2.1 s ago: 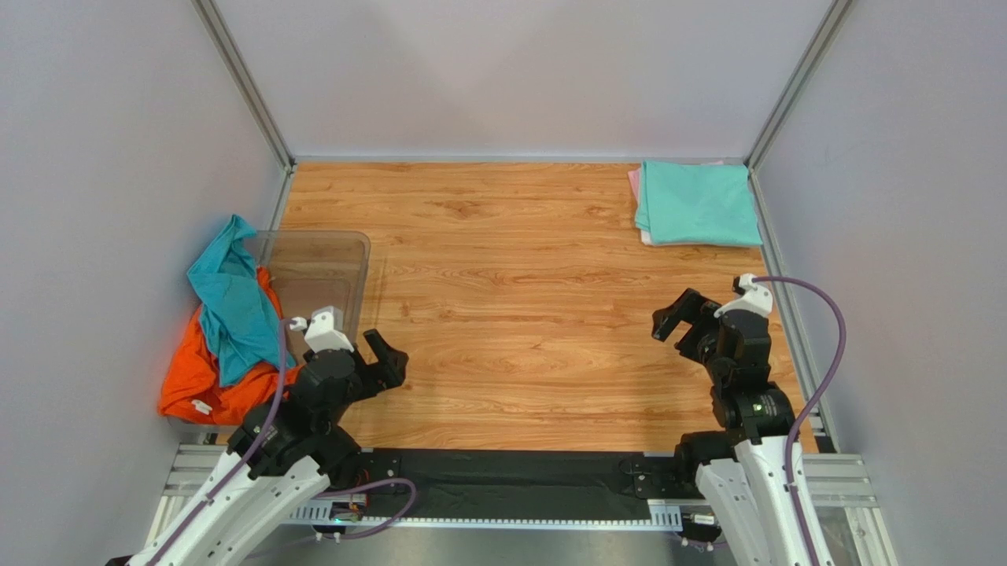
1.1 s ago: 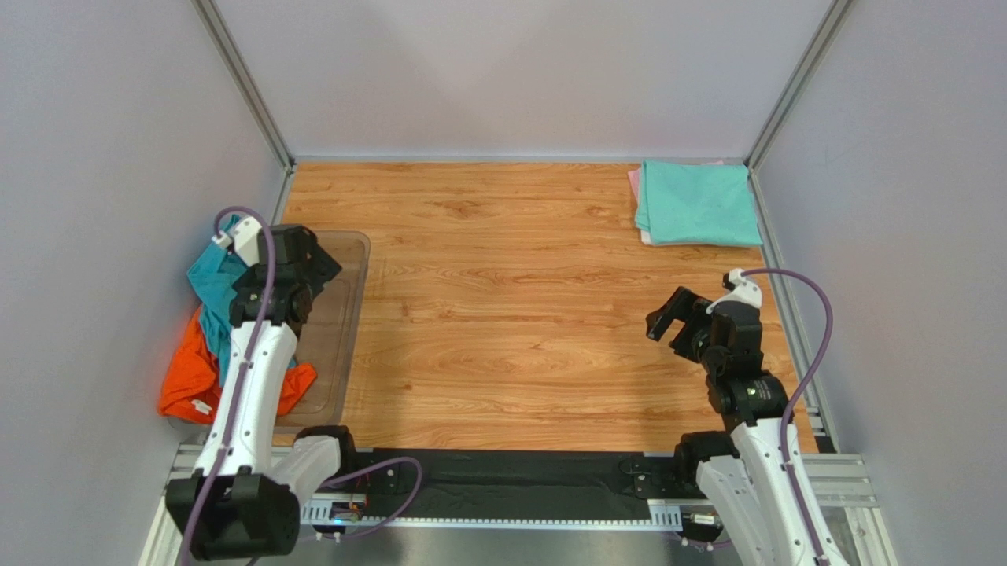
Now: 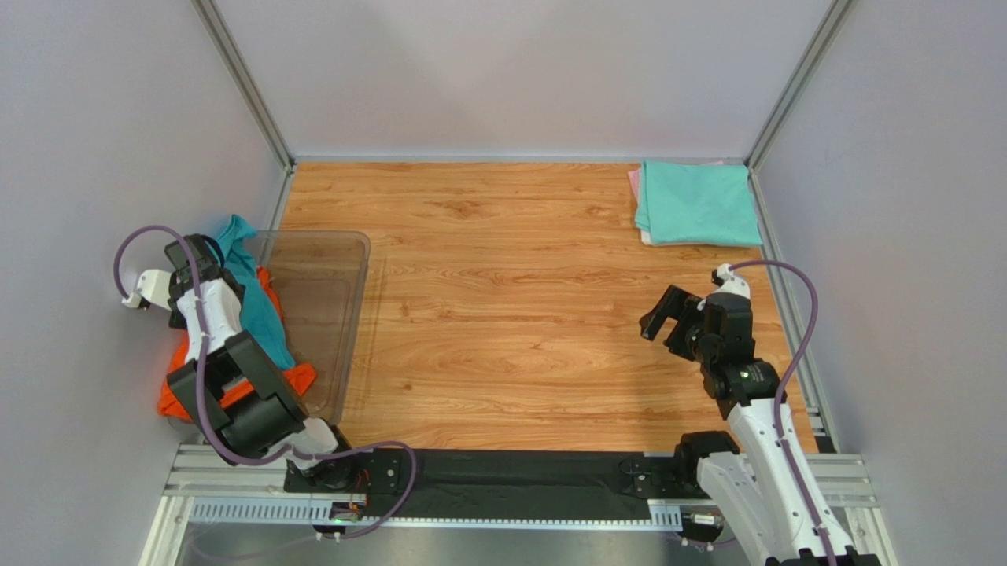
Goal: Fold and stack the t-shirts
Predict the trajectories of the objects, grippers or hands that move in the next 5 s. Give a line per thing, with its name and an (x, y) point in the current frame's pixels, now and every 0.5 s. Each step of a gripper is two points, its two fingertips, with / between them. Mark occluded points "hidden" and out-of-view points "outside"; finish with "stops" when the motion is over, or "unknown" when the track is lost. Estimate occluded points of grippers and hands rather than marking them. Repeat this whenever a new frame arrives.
teal t-shirt: (238, 305) (245, 304) (310, 269) (439, 259) (532, 323) (537, 347) (537, 347) (536, 348) (535, 349) (527, 350) (526, 352)
robot's left gripper: (224, 330)/(230, 307) (246, 301)/(246, 301) (316, 227)/(316, 227) (474, 221)/(474, 221) (486, 338)/(510, 340) (443, 400)/(474, 399) (460, 409)/(490, 406) (478, 407)/(484, 407) (475, 405)/(475, 405) (448, 394)/(448, 394) (446, 391)/(446, 391)
robot's right gripper: (643, 320)/(684, 337) (643, 320)/(683, 337) (642, 318)/(682, 335) (643, 317)/(683, 333) (643, 318)/(683, 334) (642, 319)/(682, 335) (640, 319)/(680, 336) (640, 319)/(680, 336) (637, 320)/(677, 335) (583, 308)/(626, 314) (574, 297)/(600, 303)

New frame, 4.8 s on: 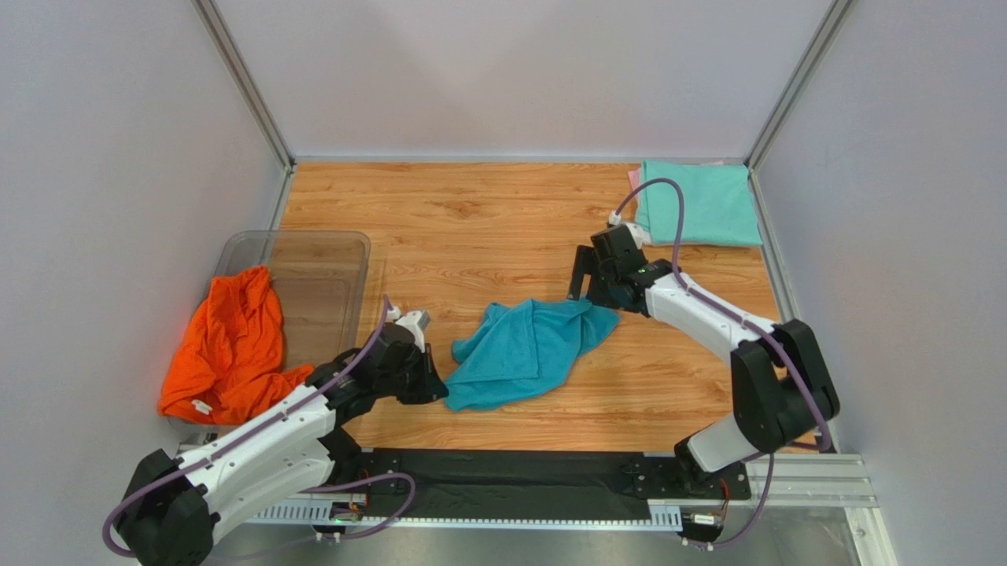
teal t-shirt: (526, 352) (526, 350) (532, 307) (557, 295) (545, 343) (550, 342) (532, 366) (532, 366) (536, 363) (527, 368) (527, 368)
robot's left gripper: (447, 391)/(447, 391) (445, 391)/(445, 391) (446, 334)/(446, 334) (423, 267)/(423, 267) (366, 277)/(366, 277) (452, 192)/(452, 192) (441, 270)/(475, 262) (450, 371)/(483, 368) (456, 363)/(490, 355) (467, 311)/(503, 304) (436, 291)/(473, 281)
robot's right gripper: (574, 293)/(613, 301) (584, 305)/(584, 305) (618, 246)/(618, 246) (709, 192)/(709, 192) (786, 230)/(786, 230) (661, 184)/(662, 184) (623, 254)/(669, 266) (565, 291)/(608, 294) (569, 324)/(610, 332) (578, 382)/(620, 391) (587, 349)/(634, 354)

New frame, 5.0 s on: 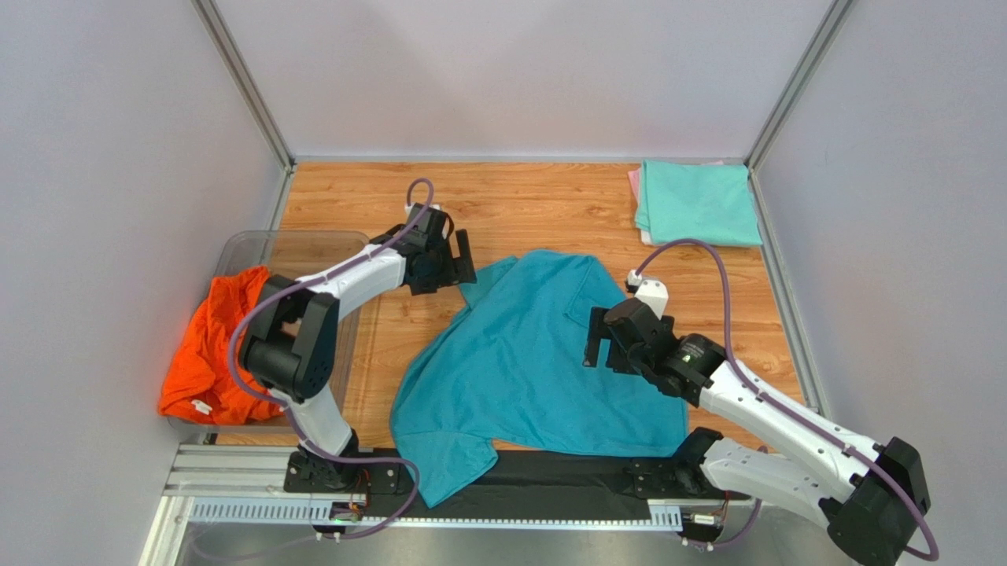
teal t-shirt: (527, 368) (527, 368) (527, 368) (522, 359) (519, 356) (518, 352) (513, 346) stops
robot's left gripper: (438, 289)/(475, 280) (461, 286)/(469, 285) (467, 282)/(467, 282) (444, 235)/(444, 235) (433, 215)/(433, 215) (433, 207)/(433, 207) (412, 202)/(449, 207) (434, 265)/(471, 262) (434, 333)/(471, 328) (428, 335)/(465, 331) (424, 336)/(462, 332)
robot's right gripper: (588, 350)/(635, 355) (595, 350)/(642, 356) (598, 353)/(645, 358) (601, 353)/(648, 358) (590, 347)/(637, 345) (551, 306)/(590, 302) (546, 295)/(579, 291) (551, 292)/(569, 289) (566, 290)/(567, 290) (599, 255)/(600, 255) (626, 239)/(646, 238)

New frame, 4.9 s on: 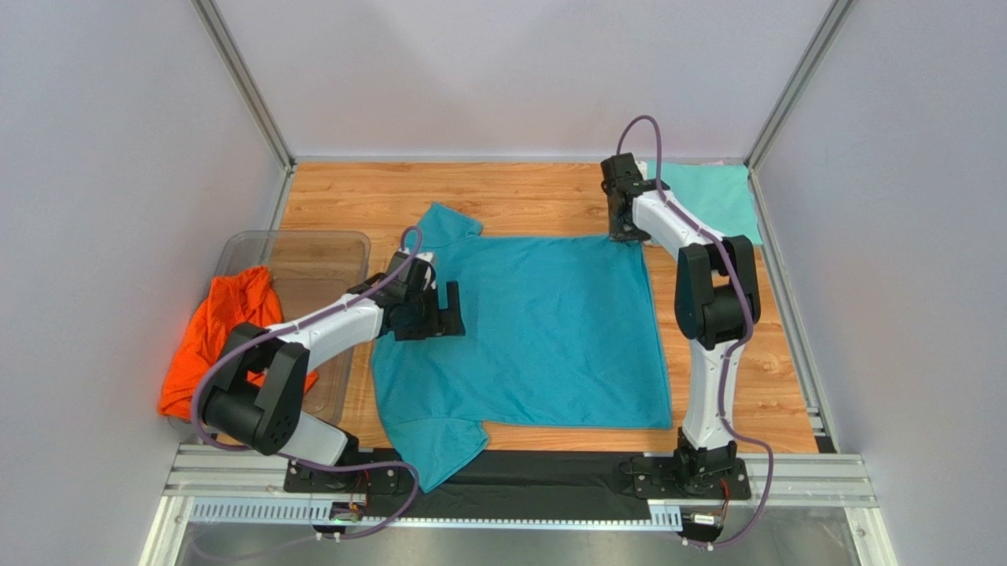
teal t-shirt: (511, 338) (511, 338) (511, 338) (508, 329) (508, 302) stops
robot's left gripper: (425, 335)/(463, 331) (425, 315)/(463, 312) (423, 337)/(462, 333) (426, 329)/(462, 319) (427, 306)/(464, 295) (424, 277)/(462, 267) (421, 407)/(460, 404) (418, 435)/(451, 429) (429, 427)/(437, 425) (430, 434)/(430, 434) (427, 437)/(427, 437)
robot's right gripper: (626, 240)/(641, 239) (614, 244)/(660, 246) (598, 331)/(643, 335) (594, 338)/(637, 341) (589, 297)/(630, 299) (592, 278)/(633, 280) (617, 317)/(660, 329) (615, 327)/(657, 341) (616, 331)/(658, 345) (636, 341)/(677, 360) (648, 372)/(670, 385)

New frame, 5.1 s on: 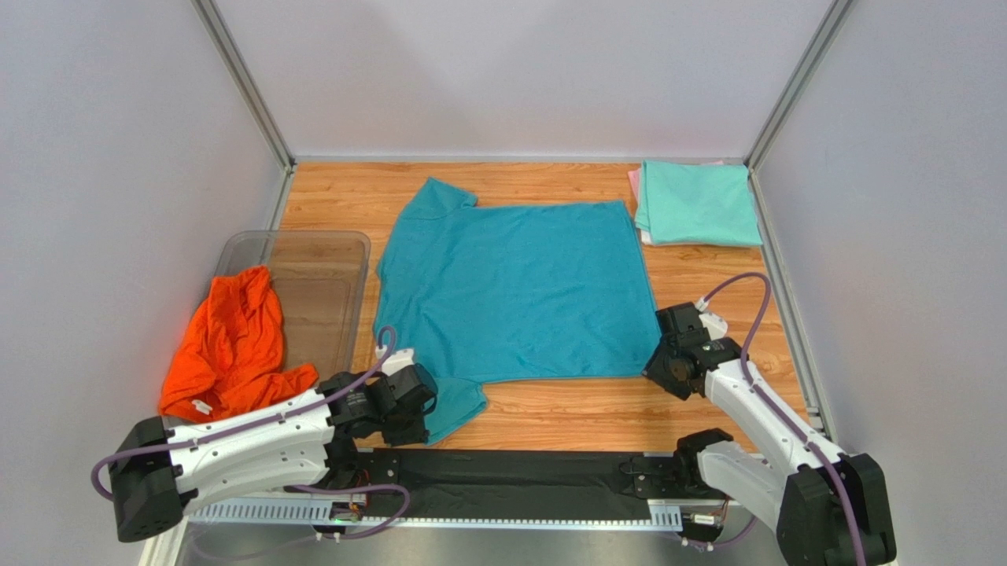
teal t-shirt: (508, 299) (508, 299) (508, 299) (508, 299) (509, 298) (510, 294) (511, 289) (511, 275) stops
robot's left gripper: (426, 437)/(426, 437) (425, 435)/(425, 435) (425, 434)/(425, 434) (425, 433)/(425, 433) (423, 431)/(423, 431) (432, 393)/(432, 393) (440, 334)/(440, 334) (433, 296)/(433, 296) (429, 268)/(429, 268) (421, 254)/(433, 251) (423, 264)/(460, 253)
robot's right gripper: (650, 376)/(667, 387) (651, 374)/(667, 385) (654, 372)/(670, 382) (658, 366)/(666, 371) (657, 365)/(657, 365) (657, 360)/(657, 360) (657, 337)/(657, 337) (657, 308)/(657, 308) (657, 294)/(657, 294) (652, 280)/(655, 281) (625, 271)/(667, 287)

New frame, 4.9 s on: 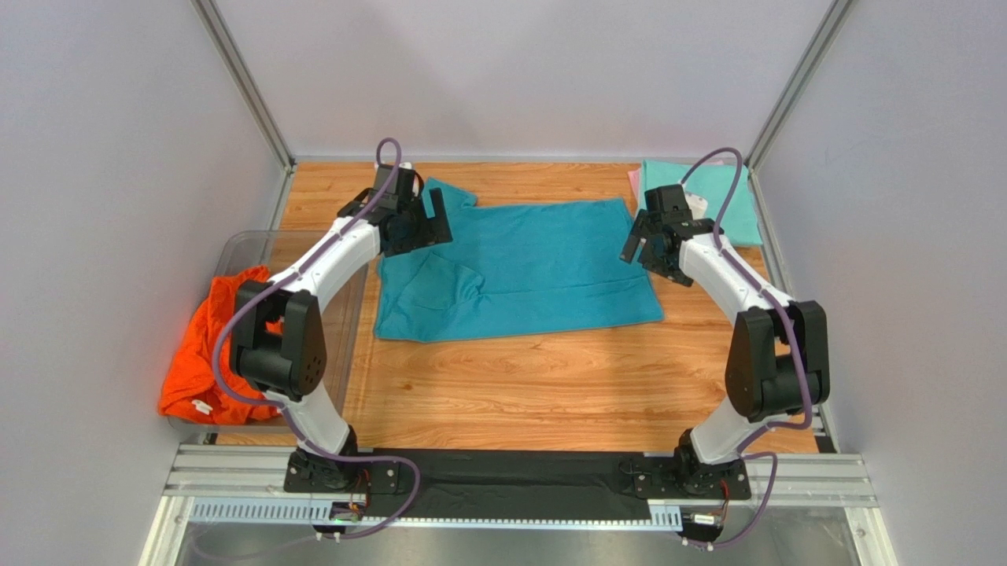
teal t-shirt: (511, 267) (511, 267) (511, 279) (510, 326) (506, 340) stops
robot's left gripper: (411, 248)/(450, 238) (440, 296)/(474, 284) (441, 319)/(474, 305) (439, 374)/(473, 363) (426, 393)/(461, 380) (424, 321)/(463, 310) (413, 239)/(451, 227) (414, 237)/(441, 229) (421, 241)/(432, 238) (417, 238)/(429, 236) (425, 235)/(425, 235)
robot's right gripper: (635, 261)/(675, 278) (600, 293)/(642, 304) (602, 315)/(643, 326) (620, 360)/(660, 380) (618, 373)/(656, 398) (629, 327)/(670, 351) (635, 335)/(678, 354) (634, 343)/(678, 361) stops

